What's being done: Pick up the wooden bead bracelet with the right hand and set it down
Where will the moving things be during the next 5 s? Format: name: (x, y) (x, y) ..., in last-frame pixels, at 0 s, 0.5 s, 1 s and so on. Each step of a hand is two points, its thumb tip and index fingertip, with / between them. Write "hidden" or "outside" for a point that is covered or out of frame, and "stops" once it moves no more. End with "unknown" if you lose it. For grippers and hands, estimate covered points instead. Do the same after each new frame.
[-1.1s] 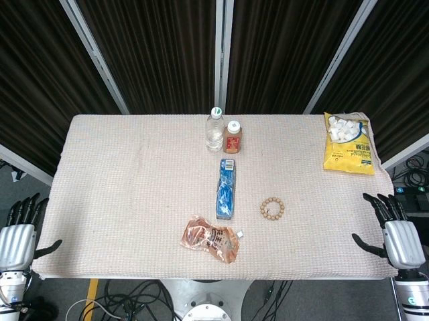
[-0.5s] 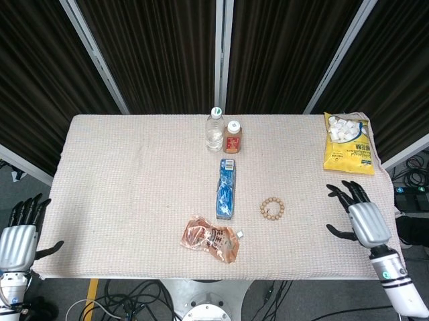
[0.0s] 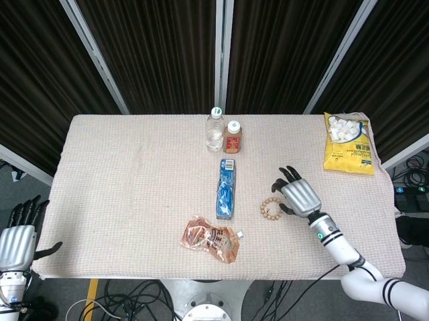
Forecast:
wooden bead bracelet: (272, 209) (272, 209) (276, 209) (281, 210) (288, 213) (275, 201) (275, 192) (269, 190) (268, 189) stops
left robot hand: (62, 243)/(49, 201) (62, 242)/(49, 201) (62, 242)/(49, 201) (63, 241)/(49, 200) (66, 239)/(55, 198) stops
right robot hand: (280, 205)/(273, 191) (271, 207)/(262, 195) (271, 206)/(265, 197) (279, 203)/(275, 197) (289, 206)/(289, 202) (283, 198)/(280, 206) (278, 194)/(272, 205) (273, 195)/(268, 205) (270, 190)/(270, 204) (269, 190)/(266, 205) (272, 188)/(267, 204)

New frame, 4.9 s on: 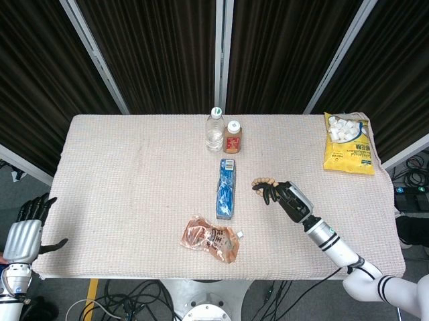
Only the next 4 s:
wooden bead bracelet: (265, 187) (269, 188) (273, 188) (279, 187) (290, 185) (291, 182) (293, 181) (296, 183) (296, 183)
right robot hand: (271, 188)/(267, 204) (273, 190)/(266, 206) (276, 192)/(264, 206) (280, 194)/(268, 205) (289, 192)/(277, 202) (281, 207)/(277, 195) (274, 218)/(276, 179) (288, 219)/(293, 183) (329, 225)/(340, 182)

